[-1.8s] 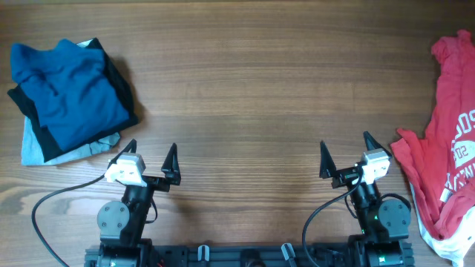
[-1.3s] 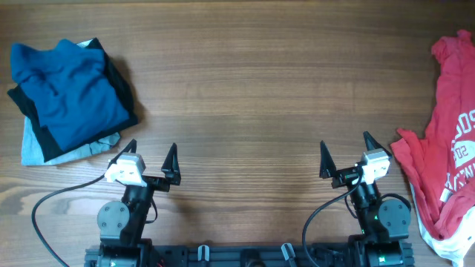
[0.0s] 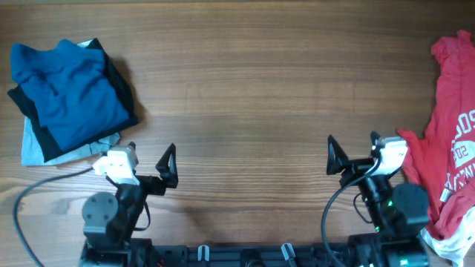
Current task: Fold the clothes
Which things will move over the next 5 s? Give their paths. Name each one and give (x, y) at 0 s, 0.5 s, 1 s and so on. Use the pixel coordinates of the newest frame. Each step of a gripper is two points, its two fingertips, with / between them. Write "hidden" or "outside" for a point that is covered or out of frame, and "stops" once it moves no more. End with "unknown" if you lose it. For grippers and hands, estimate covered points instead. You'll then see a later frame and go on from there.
red soccer T-shirt: (449, 141) (449, 141) (449, 141) (449, 141) (449, 140) (450, 135) (439, 120) (399, 113) (340, 111) (338, 115) (338, 115)
robot's left gripper: (136, 146)/(175, 149) (136, 148)/(175, 144) (137, 148)/(175, 144) (137, 148)/(175, 144) (137, 148)/(175, 144) (137, 148)/(175, 144) (137, 148)/(175, 144) (137, 148)/(175, 144) (137, 148)/(176, 144) (140, 141)/(178, 137) (188, 126)/(220, 128)
robot's right gripper: (332, 136)/(371, 133) (328, 125)/(367, 125) (374, 127)/(410, 142) (391, 146)/(418, 163) (402, 158)/(403, 158) (421, 142)/(421, 142) (393, 88)/(393, 88) (287, 111)/(287, 111) (214, 98)/(219, 95) (287, 77)/(323, 79) (329, 108)/(367, 117)

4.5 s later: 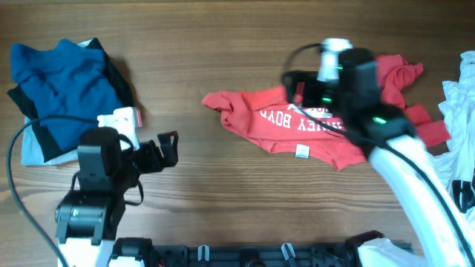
red soccer T-shirt: (338, 115) (338, 115) (338, 115) (319, 112) (287, 107) (255, 102) (249, 101) (249, 101) (249, 101) (249, 101) (245, 104)
robot's left gripper: (140, 141)/(178, 137) (188, 126)/(220, 128) (226, 120)/(244, 121) (215, 101)/(215, 101) (155, 103)/(183, 89) (216, 149)/(240, 143) (253, 164)/(274, 156) (264, 159)/(281, 151) (268, 159)/(279, 155) (268, 157)/(278, 154) (273, 153)/(274, 152)
robot's right gripper: (287, 77)/(323, 79) (329, 108)/(367, 117) (329, 111)/(368, 121) stops

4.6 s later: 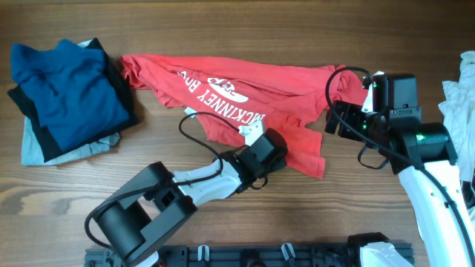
red soccer T-shirt: (249, 101) (244, 105) (240, 108) (236, 112) (236, 112) (236, 112) (236, 112) (236, 111) (232, 112) (227, 114) (221, 118)
robot's left gripper: (269, 156)/(278, 152) (273, 153)/(273, 153) (226, 173)/(226, 173) (165, 153)/(165, 153) (160, 168)/(180, 151) (171, 170)/(189, 158) (177, 165)/(188, 159) (179, 161)/(189, 155) (183, 167)/(183, 167) (138, 166)/(138, 166) (126, 172)/(126, 172)
robot's right gripper: (329, 114)/(368, 123) (329, 114)/(368, 123) (329, 114)/(368, 123) (329, 114)/(368, 124) (329, 116)/(368, 125) (329, 116)/(368, 125) (329, 116)/(368, 125) (329, 116)/(368, 125) (329, 116)/(368, 126) (325, 122)/(363, 131) (329, 126)/(354, 137)

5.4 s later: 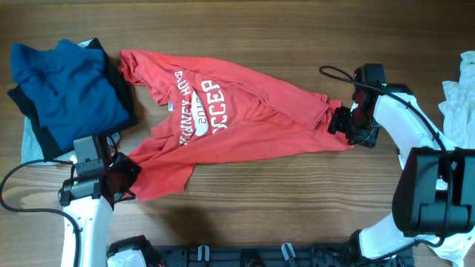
robot's left gripper: (127, 174)/(127, 174) (127, 173)/(127, 173) (127, 172)/(127, 172) (127, 172)/(127, 172) (127, 172)/(127, 172) (127, 172)/(127, 172) (127, 172)/(127, 172) (127, 172)/(127, 172) (127, 172)/(127, 172) (130, 156)/(130, 156) (102, 124)/(102, 124)
robot's right gripper: (333, 132)/(356, 141) (337, 149)/(337, 149) (331, 148)/(334, 148) (330, 141)/(345, 146) (335, 136)/(351, 141) (319, 156)/(336, 163) (317, 152)/(331, 161) (322, 154)/(325, 156) (324, 156)/(324, 157) (348, 134)/(348, 134) (406, 113)/(406, 113)

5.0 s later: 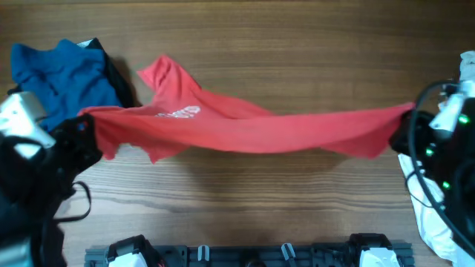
red soccer T-shirt: (226, 122) (256, 135) (252, 84) (245, 4) (241, 65) (241, 80) (242, 89) (241, 98) (241, 101) (240, 106) (240, 106)
robot's left gripper: (99, 123)/(99, 123) (85, 96)/(85, 96) outside outside (152, 99)/(152, 99) (147, 130)/(147, 130) (140, 162)/(140, 162) (136, 164)/(136, 164) (134, 167)/(134, 167) (131, 173)/(132, 173) (131, 188)/(149, 173)
robot's right gripper: (410, 111)/(410, 111) (422, 75)/(422, 75) outside outside (386, 66)/(386, 66) (369, 97)/(369, 98) (370, 140)/(371, 140) (377, 156)/(377, 156) stops

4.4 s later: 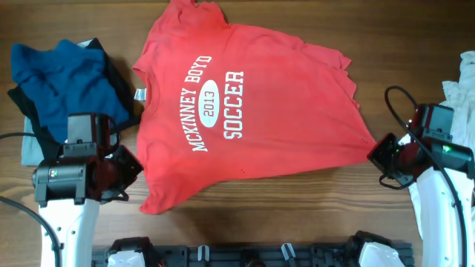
robot's left gripper: (131, 176)/(131, 176) (127, 186)/(146, 171) (139, 195)/(155, 181) (150, 198)/(160, 189) (151, 200)/(161, 191) (156, 198)/(156, 198) (152, 187)/(152, 187) (145, 188)/(153, 180) (151, 205)/(161, 192) (157, 197)/(158, 197) (147, 185)/(147, 185)

